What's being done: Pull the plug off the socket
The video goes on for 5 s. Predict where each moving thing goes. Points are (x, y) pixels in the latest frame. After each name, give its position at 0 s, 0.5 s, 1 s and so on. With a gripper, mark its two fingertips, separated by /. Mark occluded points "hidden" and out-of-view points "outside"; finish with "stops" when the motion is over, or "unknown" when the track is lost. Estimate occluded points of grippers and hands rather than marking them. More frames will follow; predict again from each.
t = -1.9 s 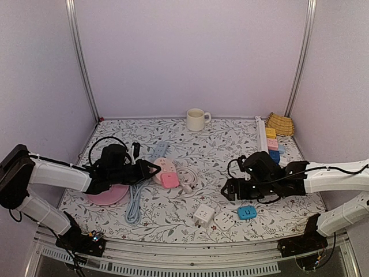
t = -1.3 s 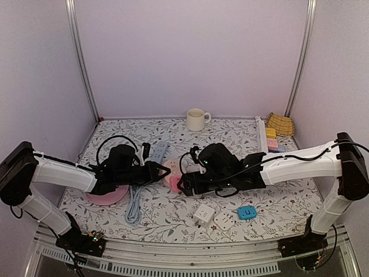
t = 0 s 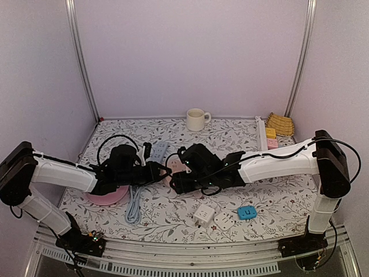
flat pink plug adapter: hidden hidden hidden hidden (187, 178) (188, 180) (180, 194) hidden hidden (178, 217) (178, 217)
round pink socket: (176, 172) (176, 171) (178, 170) (179, 170) (180, 170) (180, 162) (180, 153) (180, 156) (178, 158) stops
white cube adapter: (204, 215) (204, 215) (204, 215) (204, 215) (204, 215) (204, 215) (204, 215) (206, 217) (210, 220) stops
robot's left gripper: (167, 173)/(170, 172) (166, 171)/(169, 169) (167, 170)/(170, 169) (168, 168)/(171, 167) (168, 169)/(172, 167) (167, 165)/(171, 163) (174, 151)/(179, 149) (160, 149)/(176, 143) (142, 154)/(158, 149) (137, 160)/(154, 156) (139, 162)/(155, 158)
robot's right gripper: (171, 184)/(187, 181) (172, 181)/(187, 177) (174, 179)/(189, 176) (175, 178)/(190, 175) (179, 177)/(194, 174) (180, 175)/(196, 172) (172, 195)/(186, 190) (170, 211)/(184, 205) (168, 219)/(186, 209) (172, 201)/(194, 192) (228, 158)/(249, 159)

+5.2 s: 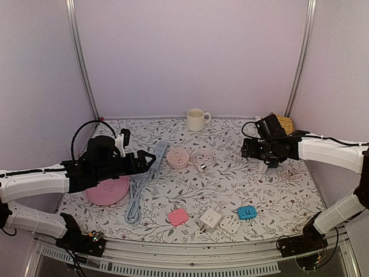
round pink socket: (178, 158) (178, 158) (178, 158) (177, 158) (168, 158) (158, 157) (155, 155) hidden hidden hidden hidden
long white power strip: (262, 143) (262, 143) (262, 143) (259, 143) (229, 151) (199, 158) (188, 160) (187, 160) (187, 160) (186, 162) (182, 166)
pink cube adapter: hidden hidden (272, 145) hidden hidden hidden (199, 162) (199, 162) (200, 162) (198, 165) (195, 168)
dark blue cube adapter: (274, 158) (274, 158) (274, 158) (271, 159) (241, 167) (210, 175) (195, 178) (193, 178) (193, 178) (191, 182) (186, 186)
small light blue charger: hidden hidden (281, 149) (281, 149) hidden hidden (212, 167) (211, 168) (211, 168) (210, 170) (208, 171)
small white charger with thin cable: (283, 162) (283, 162) (283, 162) (280, 162) (251, 169) (222, 176) (208, 182) (206, 183) (206, 183) (204, 186) (201, 189)
grey-blue power strip: (158, 156) (158, 156) (158, 156) (157, 156) (149, 155) (142, 154) hidden (138, 154) (138, 154) (138, 154) hidden
robot's left gripper: (139, 162)/(155, 158) (138, 162)/(155, 159) (137, 163)/(154, 159) (137, 163)/(154, 159) (138, 164)/(155, 161) (140, 167)/(158, 164) (147, 171)/(165, 169) (170, 159)/(189, 160) (182, 162)/(196, 165) (185, 164)/(191, 165) (178, 171)/(184, 171)
robot's right gripper: (243, 149)/(263, 153) (259, 139)/(274, 142) (259, 140)/(271, 141) (260, 146)/(267, 147) (237, 155)/(244, 155) (193, 162)/(202, 161) (182, 152)/(200, 152) (212, 159)/(229, 159) (219, 163)/(235, 163) (217, 165)/(234, 165) (211, 169)/(226, 171)

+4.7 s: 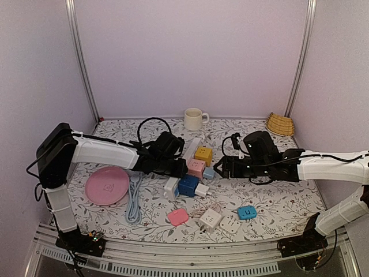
long white power strip: (183, 166) (181, 165) (182, 163) (181, 161) (180, 159) (168, 157) (163, 155) (163, 155) (163, 155) (165, 157) (167, 156)
yellow cube adapter: (204, 156) (203, 152) (203, 146) (203, 145) (202, 142) (188, 141) (183, 139) (183, 137) (184, 138) (185, 140) (188, 139)
pink cube adapter: (196, 169) (194, 167) (194, 164) (194, 163) (193, 161) (182, 159) (177, 157) (177, 156) (177, 156) (179, 158) (181, 157)
dark blue cube adapter: (188, 186) (185, 185) (184, 184) (184, 183) (183, 182) (174, 179) (170, 177) (169, 176) (170, 176) (171, 178) (173, 178)
small light blue charger: (209, 173) (207, 170) (207, 165) (207, 164) (206, 163) (209, 161) (220, 181) (225, 199) (227, 205) stops
small white charger with thin cable: (202, 190) (200, 189) (199, 186) (199, 186) (198, 185) (189, 182) (185, 180) (184, 179) (185, 179) (186, 181) (188, 181)
robot's left gripper: (180, 169)/(186, 170) (177, 168)/(183, 168) (177, 168)/(182, 167) (177, 167)/(182, 166) (174, 164)/(180, 164) (164, 162)/(170, 162) (160, 161)/(166, 161) (158, 159)/(164, 159) (159, 160)/(165, 160) (160, 162)/(166, 161) (163, 162)/(168, 161)
robot's right gripper: (215, 167)/(230, 168) (209, 168)/(222, 170) (208, 159)/(217, 165) (208, 161)/(212, 165) (208, 160)/(211, 164) (211, 158)/(214, 161) (223, 178)/(227, 181) (222, 199)/(227, 200) (224, 198)/(237, 201) (214, 181)/(229, 184) (193, 181)/(206, 183)

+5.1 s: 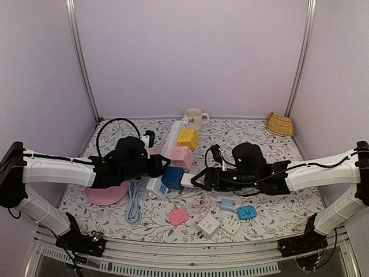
long white power strip: (167, 156) (169, 156) (170, 155) (171, 154) (167, 155) (156, 156) (155, 154) (157, 155) (158, 156) (165, 159) (177, 165)
yellow cube adapter: (188, 139) (190, 138) (191, 136) (192, 135) (188, 136) (175, 140) (176, 136) (178, 137) (180, 138) (189, 143) (203, 150)
pink cube adapter: (181, 157) (183, 156) (184, 155) (185, 155) (181, 156) (169, 159) (170, 156) (171, 157) (173, 157) (180, 162) (192, 170)
dark blue cube adapter: (174, 178) (176, 177) (177, 177) (177, 177) (174, 178) (163, 180) (164, 178) (165, 179) (165, 180) (170, 185) (178, 192)
small white charger with thin cable: (189, 181) (191, 180) (192, 179) (192, 179) (194, 179) (199, 180) (195, 187) (191, 195) (186, 199) (181, 202) (181, 202)
robot's left gripper: (163, 161)/(168, 161) (165, 161)/(171, 161) (166, 160)/(171, 160) (165, 160)/(171, 160) (164, 158)/(169, 159) (151, 163)/(157, 163) (151, 160)/(157, 160) (152, 160)/(158, 160) (153, 161)/(159, 161) (159, 163)/(164, 163) (173, 172)/(178, 174)
robot's right gripper: (192, 181)/(204, 183) (189, 178)/(196, 182) (189, 178)/(193, 181) (190, 179)/(194, 182) (194, 180)/(197, 182) (202, 176)/(206, 178) (192, 185)/(197, 186) (188, 191)/(198, 192) (194, 181)/(209, 182) (199, 158)/(217, 162) (206, 141)/(220, 151)

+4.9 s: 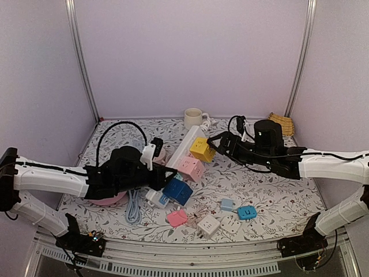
long white power strip: (176, 164) (179, 167) (182, 167) (182, 167) (180, 166) (166, 160) (158, 155) (157, 154) (157, 154) (159, 154) (162, 155)
yellow cube adapter: (202, 149) (208, 153) (209, 154) (209, 154) (211, 154) (216, 156) (231, 169) (247, 183) (252, 184) stops
pink cube adapter: (191, 169) (195, 173) (197, 174) (197, 174) (195, 172) (180, 164) (172, 158) (171, 155) (171, 155) (173, 156) (176, 156)
dark blue cube adapter: (178, 192) (180, 195) (183, 196) (183, 196) (181, 195) (170, 185) (165, 179) (164, 177) (164, 177) (165, 178) (168, 179)
robot's left gripper: (171, 170)/(176, 171) (175, 172)/(180, 175) (177, 173)/(182, 175) (175, 172)/(181, 174) (175, 172)/(181, 174) (155, 163)/(161, 164) (153, 159)/(159, 160) (153, 159)/(159, 160) (153, 159)/(159, 159) (153, 159)/(159, 159) (156, 159)/(162, 160)
robot's right gripper: (207, 142)/(222, 151) (207, 144)/(219, 155) (207, 148)/(214, 156) (208, 148)/(215, 156) (208, 149)/(216, 157) (210, 148)/(217, 155) (229, 166)/(237, 173) (245, 177)/(253, 184) (250, 174)/(261, 186) (256, 165)/(269, 177) (242, 160)/(255, 170)

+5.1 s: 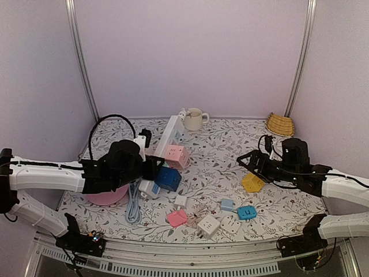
long white power strip: (163, 155) (174, 163) (180, 163) (182, 162) (182, 162) (183, 162) (184, 161) (184, 161) (168, 157) (161, 154) (161, 154)
pink cube adapter: (176, 156) (188, 166) (194, 167) (196, 167) (196, 167) (198, 166) (198, 166) (199, 166) (204, 164) (212, 170) (219, 176)
dark blue cube adapter: (168, 179) (178, 188) (183, 190) (185, 190) (186, 190) (187, 190) (187, 189) (188, 189) (174, 182) (168, 178) (168, 178)
robot's left gripper: (157, 160)/(163, 161) (169, 168)/(174, 169) (174, 169)/(180, 170) (177, 169)/(182, 170) (176, 168)/(181, 170) (176, 167)/(182, 169) (177, 167)/(182, 168) (177, 167)/(183, 168) (169, 164)/(175, 165) (157, 162)/(164, 163) (157, 160)/(163, 161)
robot's right gripper: (237, 160)/(250, 169) (206, 161)/(220, 168) (193, 163)/(207, 171) (194, 163)/(202, 170) (194, 162)/(202, 170) (195, 162)/(203, 169) (196, 162)/(204, 169) (198, 161)/(206, 168) (202, 161)/(210, 167) (212, 161)/(220, 167) (215, 175)/(225, 180)

